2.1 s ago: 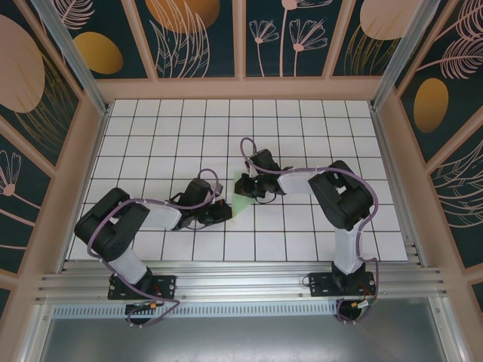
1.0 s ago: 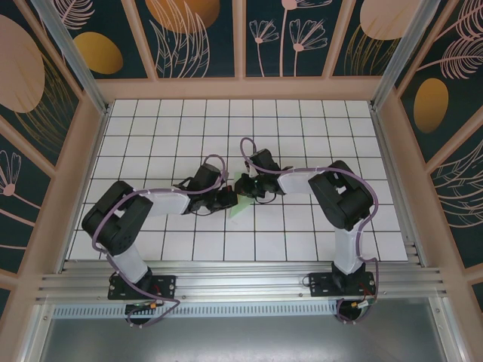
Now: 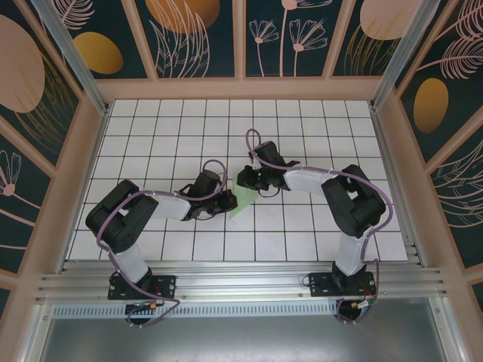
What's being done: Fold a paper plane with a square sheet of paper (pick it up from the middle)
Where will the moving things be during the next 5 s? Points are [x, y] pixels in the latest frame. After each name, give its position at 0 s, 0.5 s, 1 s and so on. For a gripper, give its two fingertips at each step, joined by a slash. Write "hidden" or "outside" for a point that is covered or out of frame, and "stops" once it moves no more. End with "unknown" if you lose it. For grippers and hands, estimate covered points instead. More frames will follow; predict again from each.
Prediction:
robot's left gripper: [235, 204]/[236, 204] [235, 204]/[235, 204] [234, 204]/[235, 204] [234, 204]/[235, 204] [234, 204]/[235, 204] [234, 204]/[235, 204] [235, 203]/[235, 203] [228, 204]/[229, 204] [234, 201]/[235, 201] [220, 200]/[224, 199] [233, 191]/[236, 191]
robot's right gripper: [238, 182]/[241, 183] [238, 190]/[240, 190] [239, 185]/[241, 186] [246, 175]/[249, 176] [248, 171]/[250, 172] [254, 163]/[257, 164] [241, 181]/[242, 182] [241, 186]/[243, 186] stops

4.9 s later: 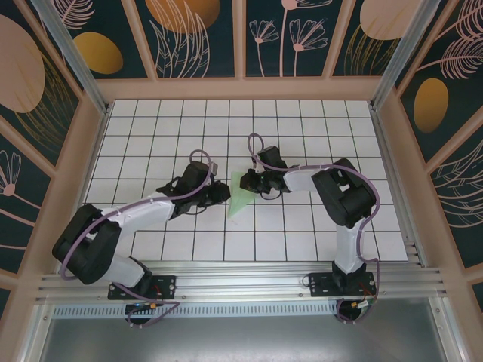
robot's left gripper: [226, 194]/[229, 193] [233, 204]/[234, 203] [230, 207]/[231, 207] [228, 208]/[229, 207] [235, 196]/[237, 195] [231, 212]/[232, 211] [228, 215]/[229, 215] [229, 215]/[229, 215] [228, 214]/[231, 213] [225, 185]/[234, 183] [223, 195]/[231, 193]
robot's right gripper: [241, 186]/[242, 186] [241, 186]/[242, 186] [239, 185]/[241, 186] [234, 193]/[235, 193] [234, 192]/[235, 193] [234, 192]/[236, 193] [236, 189]/[238, 190] [244, 176]/[246, 177] [255, 163]/[258, 165] [255, 184]/[263, 189] [250, 192]/[257, 197]

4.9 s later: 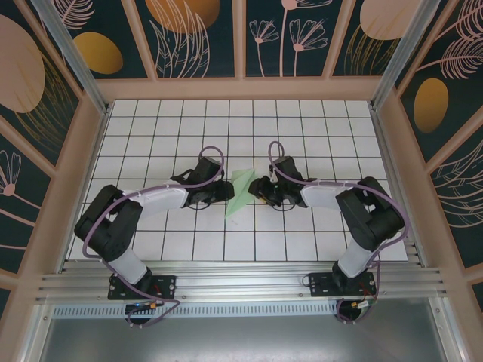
folded light green paper: [241, 190] [241, 190] [241, 190] [240, 190] [241, 190] [241, 189] [244, 187] [248, 181] [268, 183] [257, 186] [247, 189]
robot's left gripper: [222, 194]/[231, 193] [225, 199]/[232, 198] [225, 200]/[231, 199] [226, 200]/[231, 199] [229, 201]/[234, 200] [230, 202]/[235, 200] [230, 200]/[235, 199] [217, 190]/[224, 187] [206, 182]/[215, 179] [198, 182]/[207, 178] [186, 188]/[197, 183]
robot's right gripper: [250, 191]/[257, 196] [250, 194]/[257, 199] [247, 193]/[254, 198] [243, 187]/[249, 193] [239, 189]/[245, 194] [238, 191]/[243, 195] [239, 193]/[241, 194] [246, 185]/[246, 185] [269, 184]/[269, 184] [269, 174]/[269, 174] [252, 188]/[255, 187]

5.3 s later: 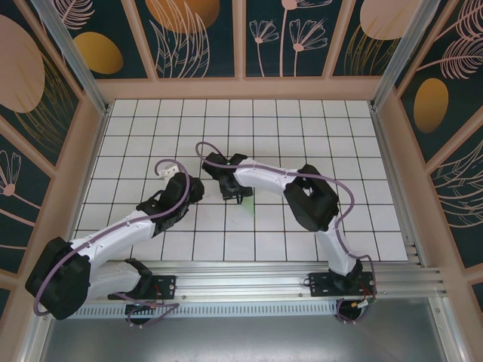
robot's left gripper: [186, 188]/[197, 183] [194, 193]/[205, 189] [206, 197]/[216, 192] [212, 197]/[221, 192] [218, 197]/[229, 191] [225, 196]/[235, 189] [227, 197]/[236, 190] [232, 194]/[238, 189] [234, 192]/[234, 192] [233, 190]/[233, 189] [233, 188]/[234, 187]
robot's right gripper: [233, 193]/[246, 191] [237, 178]/[251, 180] [238, 188]/[239, 188] [245, 196]/[246, 197] [248, 200]/[250, 200] [248, 200]/[249, 200] [248, 200]/[249, 200] [248, 200]/[249, 200] [247, 198]/[250, 199] [243, 203]/[251, 201] [237, 209]/[245, 201]

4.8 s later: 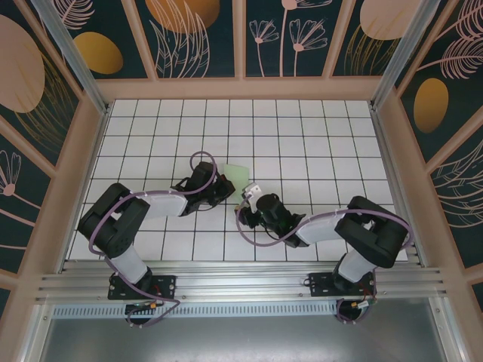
folded light green paper: [237, 186] [236, 187] [235, 188] [236, 189] [240, 189] [244, 189] [247, 191] [246, 193] [243, 194] stops
robot's left gripper: [233, 189]/[233, 188] [233, 188]/[234, 188] [233, 188]/[233, 188] [228, 191]/[233, 187] [209, 182]/[220, 173] [208, 185]/[219, 176] [217, 188]/[228, 180] [228, 186]/[240, 176] [229, 191]/[238, 183] [231, 190]/[232, 189] [231, 189]/[232, 189]
robot's right gripper: [238, 207]/[247, 200] [238, 204]/[244, 198] [239, 201]/[242, 198] [241, 199]/[241, 199] [239, 201]/[239, 201] [250, 198]/[250, 198] [251, 199]/[251, 199] [250, 206]/[250, 206] [248, 207]/[248, 207] [243, 208]/[247, 205] [237, 207]/[242, 203]

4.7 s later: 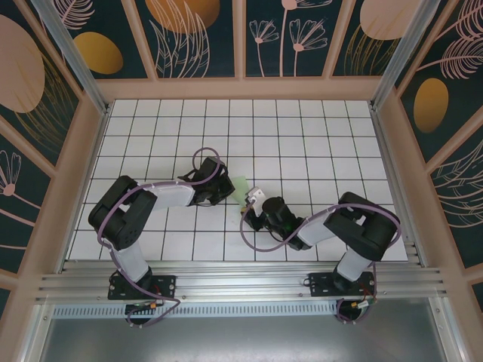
robot's left gripper: [231, 190]/[231, 189] [231, 189]/[232, 189] [231, 189]/[232, 189] [219, 181]/[229, 173] [209, 184]/[220, 176] [216, 185]/[225, 177] [222, 186]/[230, 178] [226, 187]/[233, 180] [222, 184]/[234, 173] [221, 194]/[230, 187] [224, 192]/[225, 192]
robot's right gripper: [243, 209]/[248, 205] [239, 207]/[243, 203] [243, 207]/[244, 206] [244, 205]/[244, 205] [239, 201]/[239, 201] [240, 204]/[240, 204] [241, 205]/[241, 205] [242, 205]/[242, 205] [243, 207]/[244, 207] [240, 211]/[240, 211] [237, 213]/[239, 211]

